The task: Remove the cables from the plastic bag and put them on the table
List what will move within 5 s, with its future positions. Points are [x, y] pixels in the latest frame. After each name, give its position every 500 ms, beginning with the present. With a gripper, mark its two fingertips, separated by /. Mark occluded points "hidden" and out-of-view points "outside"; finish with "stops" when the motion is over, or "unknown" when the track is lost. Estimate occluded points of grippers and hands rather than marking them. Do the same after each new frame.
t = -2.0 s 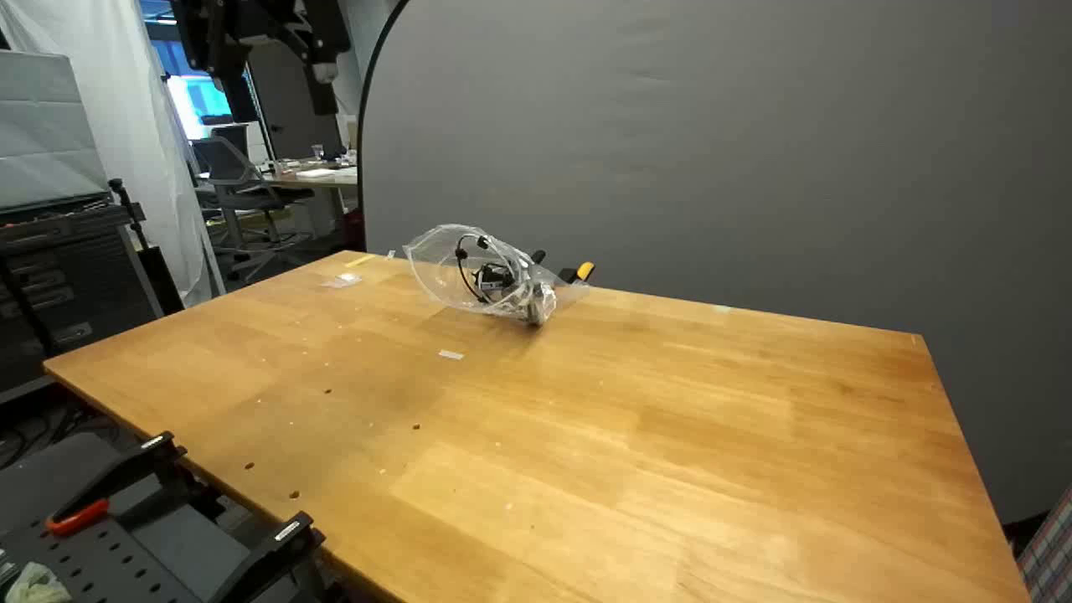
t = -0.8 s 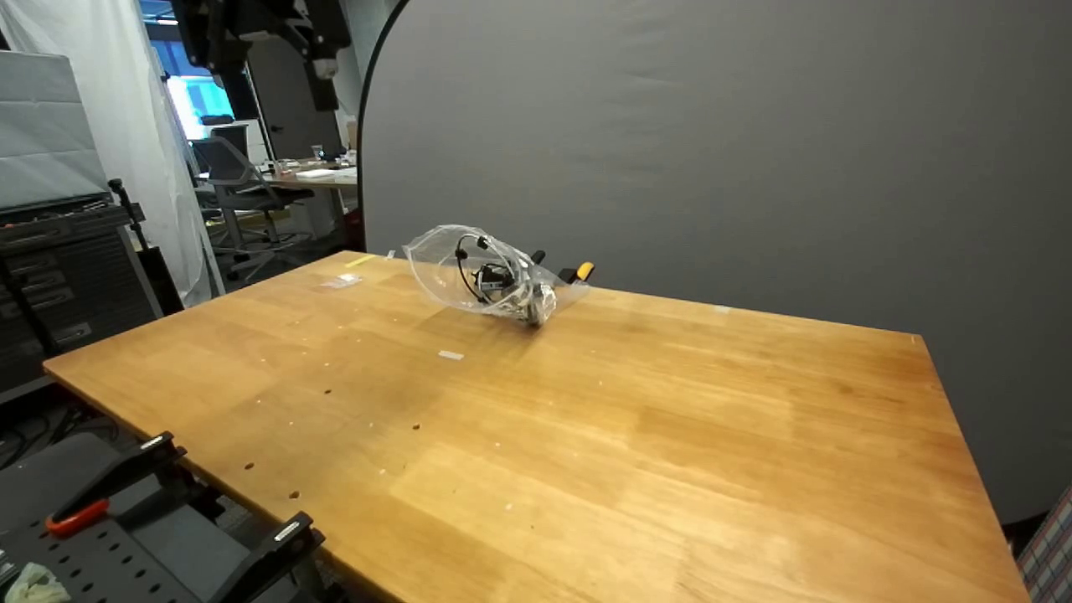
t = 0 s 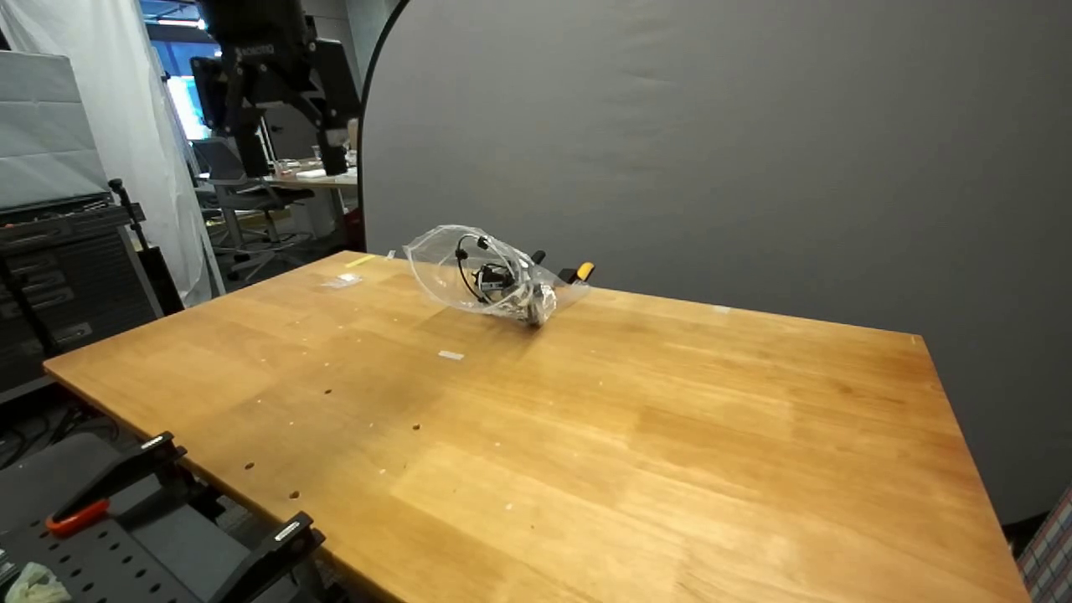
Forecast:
black cable harness: [498, 278] [498, 278] [498, 278] [498, 278] [499, 279] [500, 280] [503, 280] [509, 280] [518, 278] [525, 276] [526, 275]
clear plastic bag: [487, 275] [487, 275] [487, 275] [488, 275] [492, 276] [495, 278] [499, 278] [508, 277] [518, 274] [525, 270] [526, 270]
gripper: [338, 173]/[264, 178] [381, 241]/[314, 241] [421, 274]/[365, 268] [453, 277]/[403, 268] [482, 278]/[436, 268] [500, 280]/[458, 264] [505, 295]/[466, 276] [508, 299]/[472, 278] [524, 299]/[489, 278] [534, 294]/[506, 275] [525, 290]/[515, 282]

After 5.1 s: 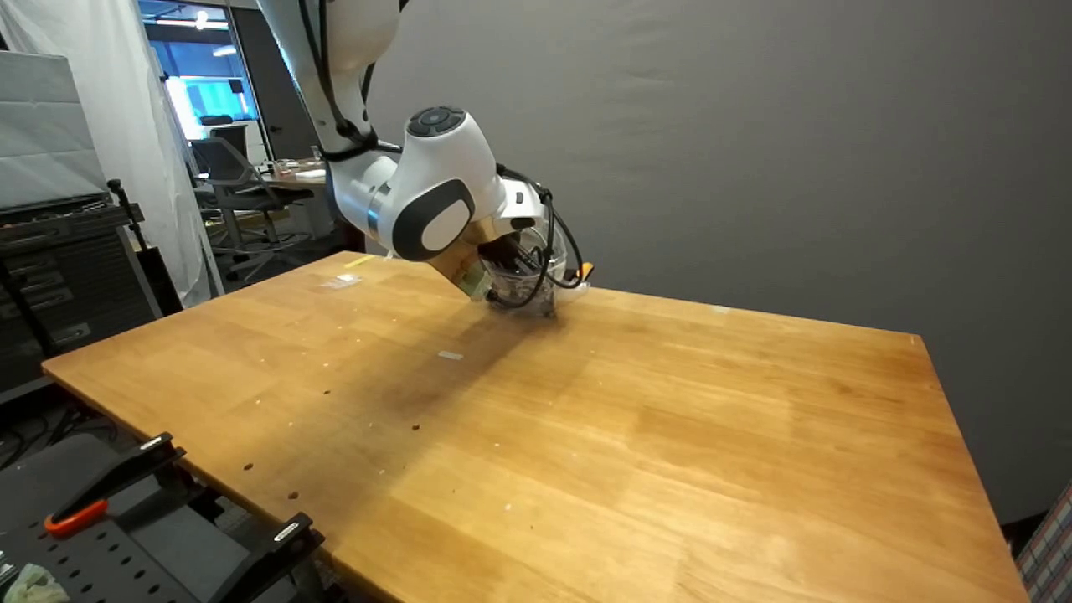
black cable harness: [526, 275] [518, 277] [511, 280] [485, 293] [459, 307] [406, 286] [353, 265] [318, 217] [314, 189] [314, 258] [333, 292]
clear plastic bag: [526, 270] [522, 275] [518, 280] [513, 296] [509, 312] [499, 314] [489, 317] stops
gripper: [525, 291]/[514, 283] [516, 292]/[511, 288] [510, 293]/[505, 290] [497, 285]/[492, 282] [449, 284]/[442, 282] [388, 256]/[382, 255] [326, 184]/[319, 183] [241, 20]/[234, 23] outside [290, 118]/[283, 119] [323, 172]/[316, 173]

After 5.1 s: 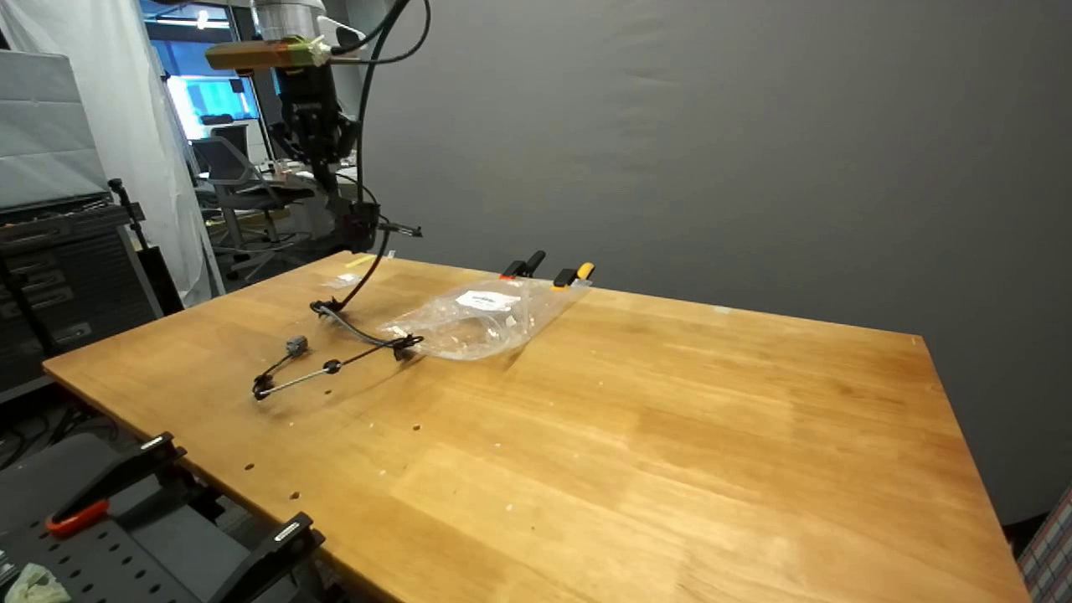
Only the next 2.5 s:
black cable harness: [338, 301] [373, 323] [395, 347] [391, 349] stops
gripper: [334, 189]/[327, 190] [435, 271]/[426, 272] [507, 343]/[475, 344] [545, 309]/[476, 316] [512, 225]/[442, 237] [440, 148]/[371, 156]

